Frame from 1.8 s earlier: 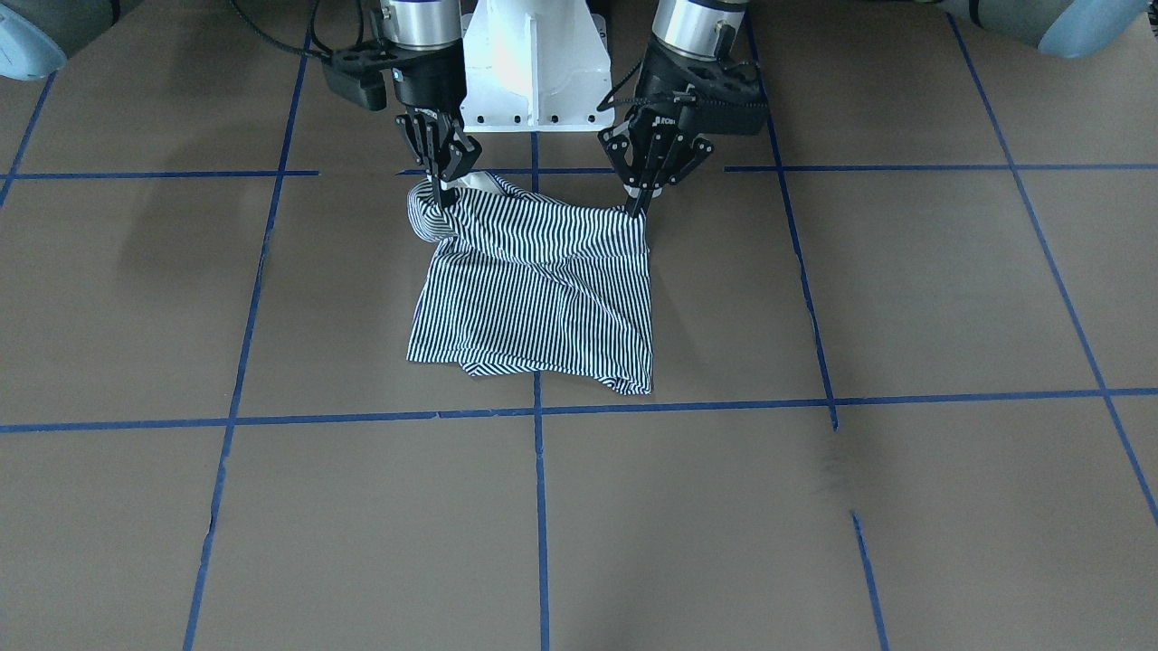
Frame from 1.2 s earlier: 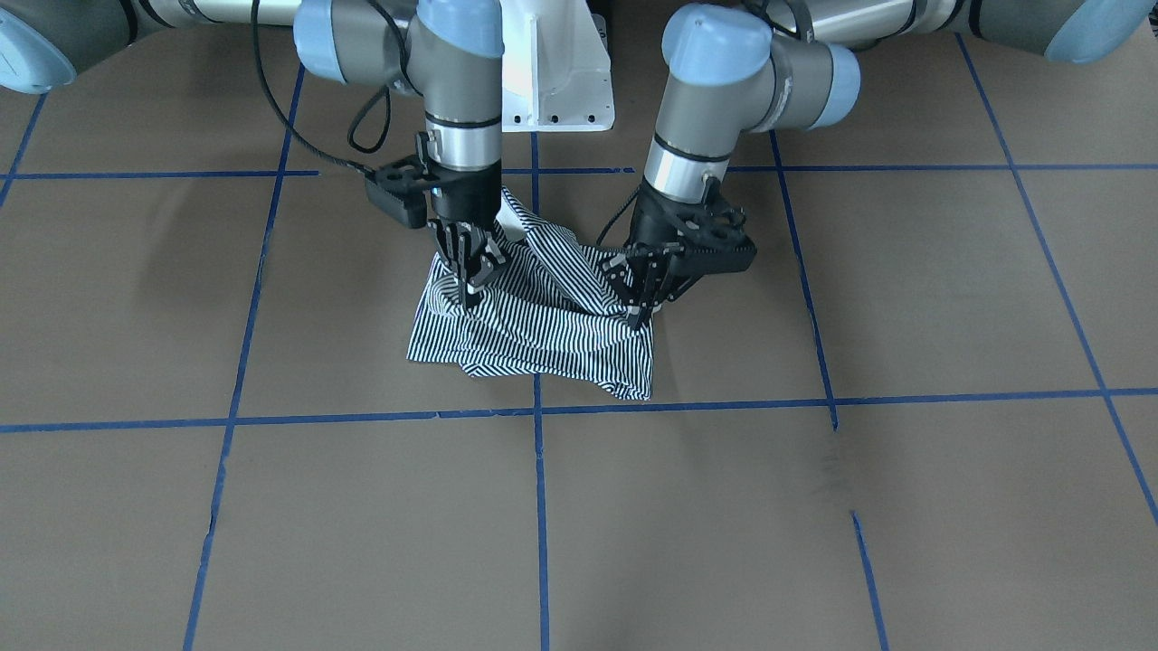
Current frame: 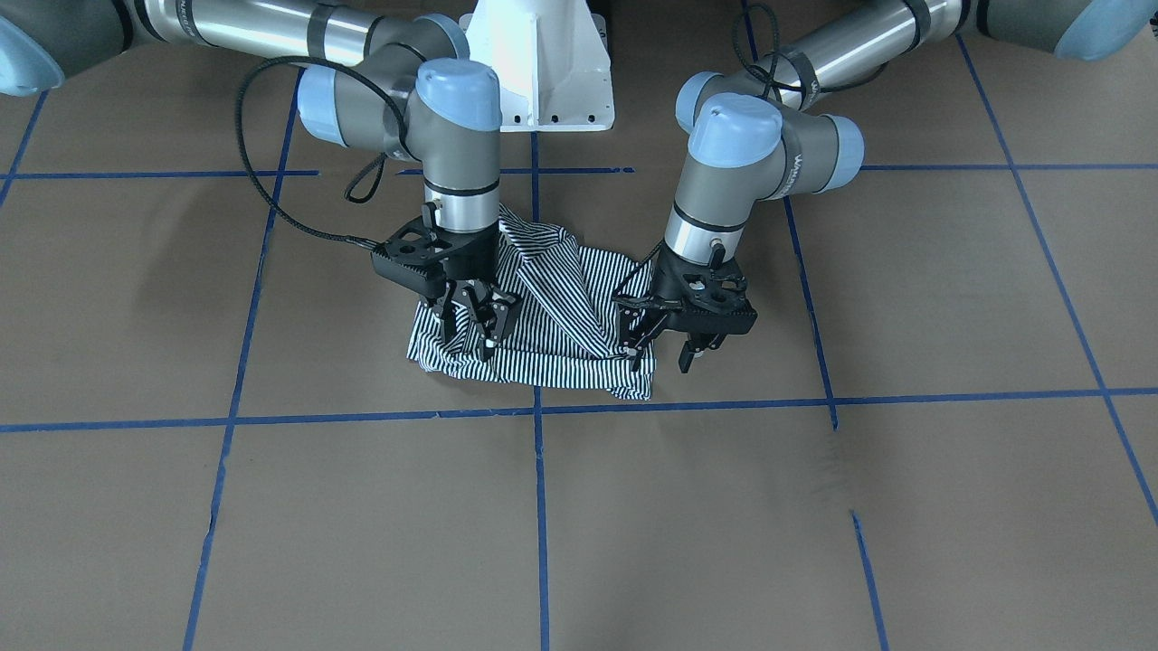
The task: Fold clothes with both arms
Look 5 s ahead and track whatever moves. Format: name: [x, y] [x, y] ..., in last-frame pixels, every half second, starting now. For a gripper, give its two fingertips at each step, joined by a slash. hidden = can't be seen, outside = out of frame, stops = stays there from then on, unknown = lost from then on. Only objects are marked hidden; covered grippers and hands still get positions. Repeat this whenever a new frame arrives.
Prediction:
striped shirt: [528, 309] [528, 309] [528, 309] [528, 309] [528, 309] [528, 309] [528, 320] [526, 339] [524, 350] [523, 360] [523, 360]
robot's left gripper: [674, 373]/[633, 371] [700, 367]/[633, 360] [700, 367]/[634, 360] [702, 366]/[635, 359] stops
robot's right gripper: [486, 357]/[452, 341] [520, 248]/[455, 237] [520, 201]/[454, 205] [519, 196]/[454, 204] [515, 202]/[454, 212] [497, 211]/[469, 216] [471, 240]/[465, 241] [457, 333]/[451, 332] [448, 382]/[437, 381] [500, 352]/[434, 353] [518, 287]/[451, 289]

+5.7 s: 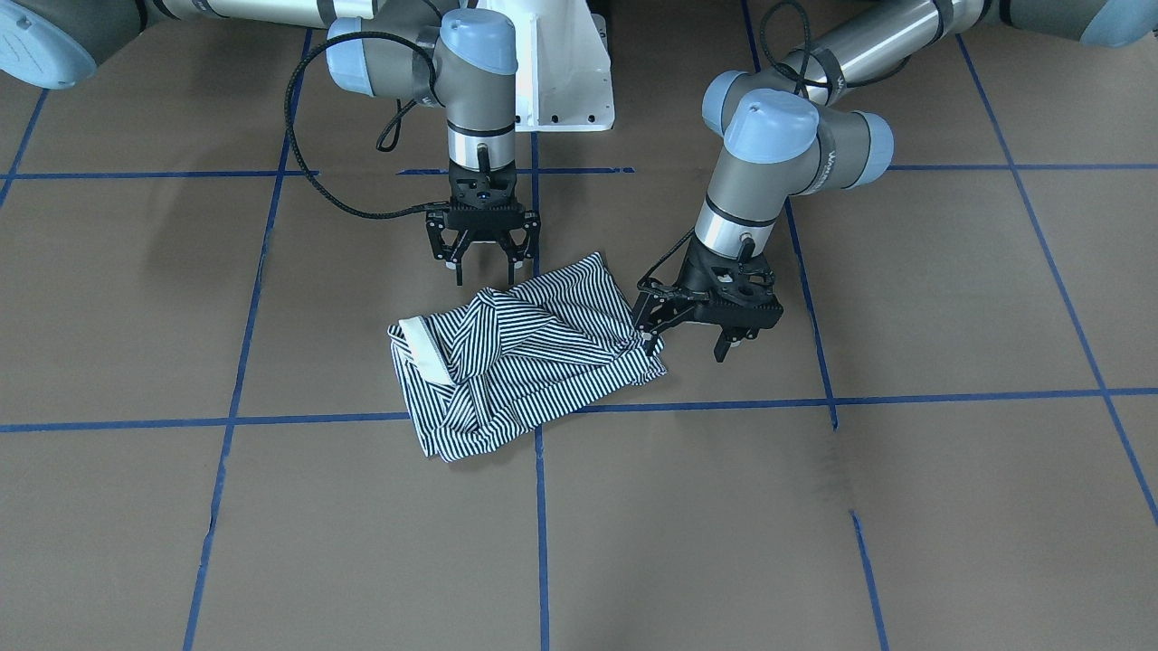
robot's left gripper: [711, 362]/[646, 355] [711, 362]/[646, 355] [711, 362]/[646, 355] [711, 362]/[646, 355] [710, 361]/[645, 355] [711, 362]/[646, 355] [710, 361]/[645, 355] [707, 359]/[642, 352] [748, 332]/[678, 319] [976, 297]/[892, 277] outside/[1093, 254]
robot's right gripper: [510, 281]/[463, 283] [514, 289]/[473, 290] [512, 296]/[485, 297] [498, 306]/[497, 306] [509, 372]/[508, 372] [494, 445]/[493, 445] [493, 460]/[476, 456] [526, 460]/[454, 446] [400, 421]/[310, 416] [73, 385]/outside outside

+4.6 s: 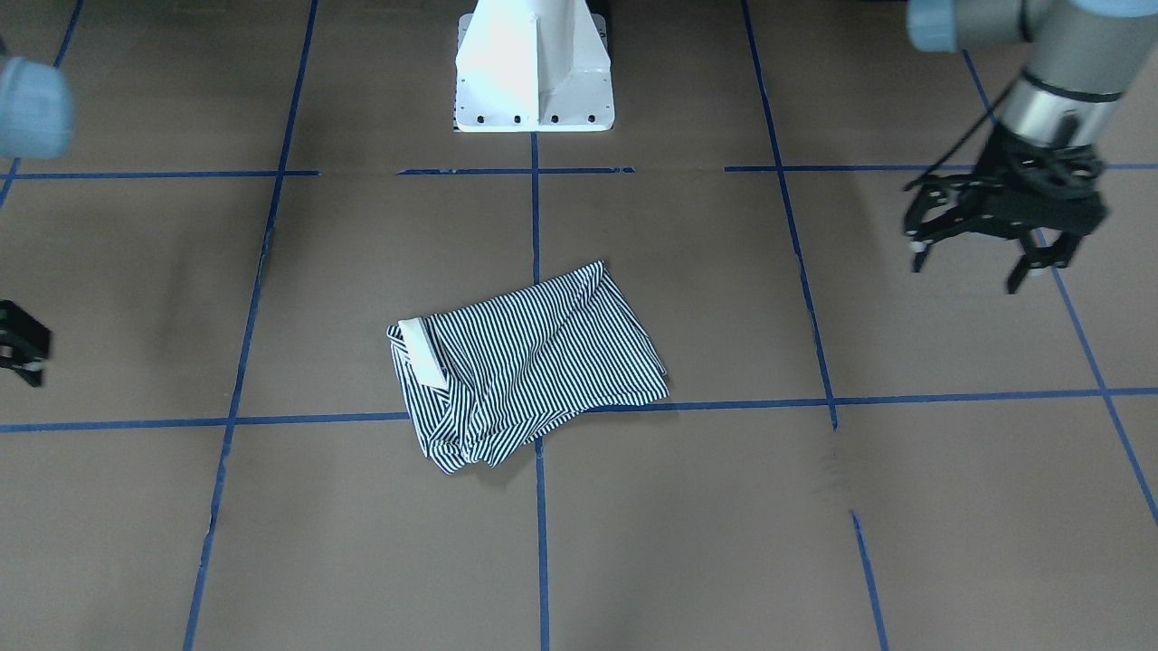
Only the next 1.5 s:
robot's left gripper: [1006, 294]/[920, 274] outside/[1110, 254] outside outside
robot's right gripper: [40, 380]/outside outside outside outside

